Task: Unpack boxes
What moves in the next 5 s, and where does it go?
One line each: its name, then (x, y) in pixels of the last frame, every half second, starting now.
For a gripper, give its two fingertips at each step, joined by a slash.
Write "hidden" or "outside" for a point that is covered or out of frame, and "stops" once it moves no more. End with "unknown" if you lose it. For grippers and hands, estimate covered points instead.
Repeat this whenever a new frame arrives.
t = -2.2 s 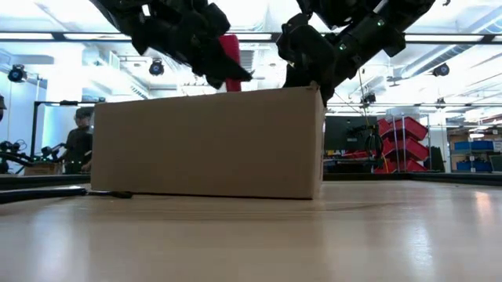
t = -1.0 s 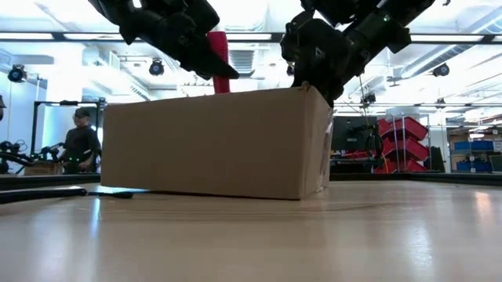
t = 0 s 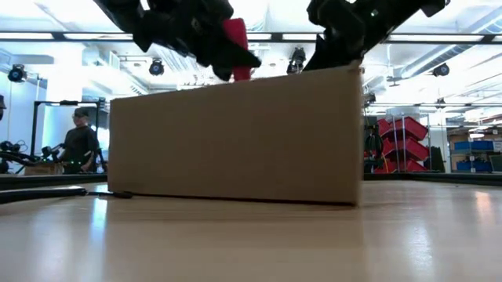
brown cardboard box: (242, 139) (252, 136) (263, 133) (269, 131) (268, 131) (268, 130) (268, 130) (268, 129) (267, 129) (265, 129) (262, 129)
red utility knife: (238, 56) (239, 52) (240, 48) (239, 44) (235, 45) (229, 50) (224, 55) (212, 53) (208, 59) stops
robot's left gripper: (259, 62)/(258, 60) (274, 30)/(273, 28) (268, 44)/(267, 43) (260, 54)/(259, 52) (256, 46)/(254, 44) (251, 60)/(250, 58) (244, 69)/(242, 67) (229, 65)/(228, 64) (226, 73)/(225, 71) stops
robot's right gripper: (295, 90)/(295, 90) (291, 114)/(291, 114) (290, 126)/(290, 126) (291, 127)/(291, 127) (291, 128)/(291, 128) (292, 128)/(292, 128) (293, 130)/(293, 130) (293, 130)/(293, 130) (293, 129)/(293, 129) (292, 128)/(292, 128) (277, 111)/(277, 111)

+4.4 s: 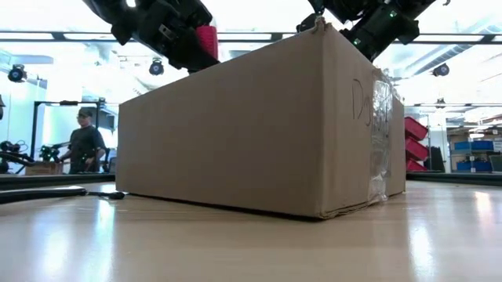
brown cardboard box: (266, 128) (263, 129) (260, 130) (262, 129) (268, 130) (271, 136) (273, 139) (277, 139) stops
red utility knife: (208, 63) (208, 63) (207, 63) (207, 63) (208, 61) (207, 58) (208, 53) (209, 46) (210, 43) (212, 44) (210, 47)
robot's left gripper: (225, 73)/(224, 72) (224, 73)/(223, 72) (225, 73)/(223, 72) (225, 72)/(224, 70) (226, 69)/(225, 68) (225, 68)/(224, 67) (225, 60)/(223, 58) (228, 48)/(227, 45) (230, 51)/(229, 49) (231, 50)/(230, 48) (229, 57)/(228, 55)
robot's right gripper: (292, 129)/(292, 129) (286, 123)/(286, 123) (264, 68)/(264, 68) (299, 59)/(299, 59) (322, 106)/(322, 106) (353, 129)/(353, 129) (341, 127)/(341, 127) (333, 119)/(333, 119) (292, 93)/(292, 93) (255, 97)/(255, 97) (255, 116)/(255, 116)

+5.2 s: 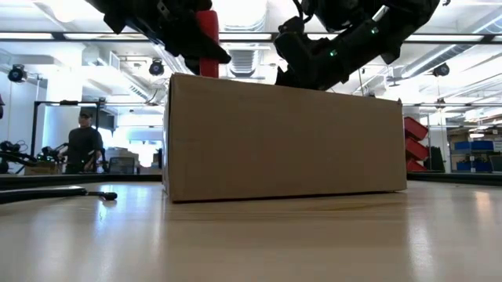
brown cardboard box: (279, 140) (279, 140) (278, 141) (271, 142) (262, 143) stops
red utility knife: (208, 51) (204, 62) (205, 58) (203, 58) (200, 57) (201, 63) (198, 67) (192, 60) (189, 52) (187, 59) (189, 62)
robot's left gripper: (227, 60)/(226, 58) (223, 73)/(222, 72) (224, 68)/(223, 65) (221, 65)/(220, 62) (217, 62)/(217, 59) (218, 74)/(218, 71) (215, 87)/(215, 85) (211, 65)/(211, 62) (205, 62)/(205, 59) (206, 72)/(206, 69) (207, 76)/(207, 74)

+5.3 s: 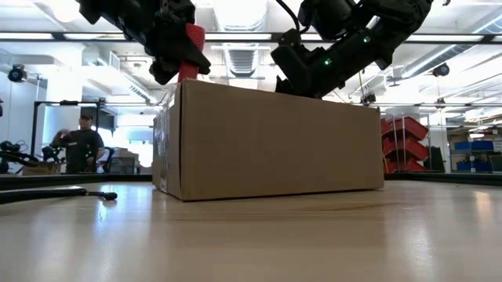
red utility knife: (189, 63) (191, 56) (191, 59) (189, 62) (188, 64) (188, 57) (188, 44) (182, 29) (173, 12) (172, 8) (177, 13)
robot's left gripper: (208, 76)/(208, 74) (210, 64)/(210, 62) (209, 67)/(209, 65) (207, 74)/(207, 72) (206, 78)/(206, 76) (202, 71)/(202, 68) (204, 47)/(204, 44) (209, 24)/(209, 21) outside outside (192, 5)/(191, 2)
robot's right gripper: (257, 125)/(257, 125) (257, 124)/(257, 124) (257, 124)/(257, 124) (257, 124)/(257, 124) (258, 126)/(258, 126) (258, 126)/(258, 126) (256, 121)/(256, 121) (249, 92)/(249, 92) (252, 39)/(252, 39) (255, 24)/(255, 24) (254, 13)/(254, 13)

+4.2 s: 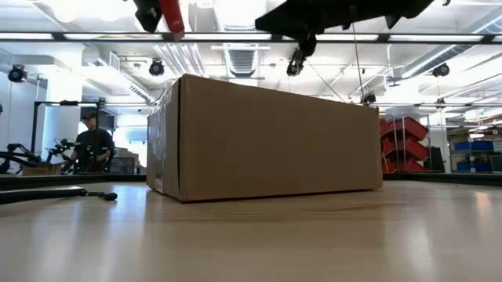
red utility knife: (169, 5) (174, 10) (179, 15) (184, 20) (195, 10) (198, 25) (195, 47) (200, 50) stops
robot's left gripper: outside outside (195, 7)/(194, 4) (202, 7)/(201, 4) outside (211, 11)/(210, 9) (213, 47)/(213, 44) (220, 49)/(220, 47) stops
robot's right gripper: (254, 29)/(254, 29) (255, 20)/(255, 20) (253, 11)/(253, 11) (253, 12)/(253, 12) (251, 17)/(251, 17) (245, 42)/(245, 42) (244, 80)/(244, 80) (244, 84)/(244, 84) (242, 77)/(242, 77) stops

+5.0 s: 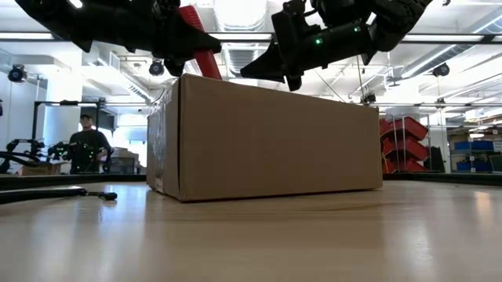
red utility knife: (203, 49) (203, 49) (203, 49) (203, 49) (203, 49) (203, 49) (205, 42) (205, 37) (208, 33) stops
robot's left gripper: (221, 47)/(220, 45) (221, 47)/(221, 45) (221, 47)/(220, 45) (221, 47)/(220, 45) (221, 47)/(220, 45) (221, 47)/(220, 45) (222, 30)/(221, 28) (222, 31)/(221, 28) (222, 25)/(221, 23) (224, 17)/(223, 15) (224, 20)/(223, 18)
robot's right gripper: (241, 75)/(241, 75) (241, 75)/(241, 75) (241, 75)/(241, 75) (241, 74)/(241, 74) (241, 74)/(241, 74) (241, 74)/(241, 74) (241, 74)/(241, 74) (241, 74)/(241, 74) (232, 44)/(232, 45) (226, 23)/(226, 31) (226, 25)/(227, 38)

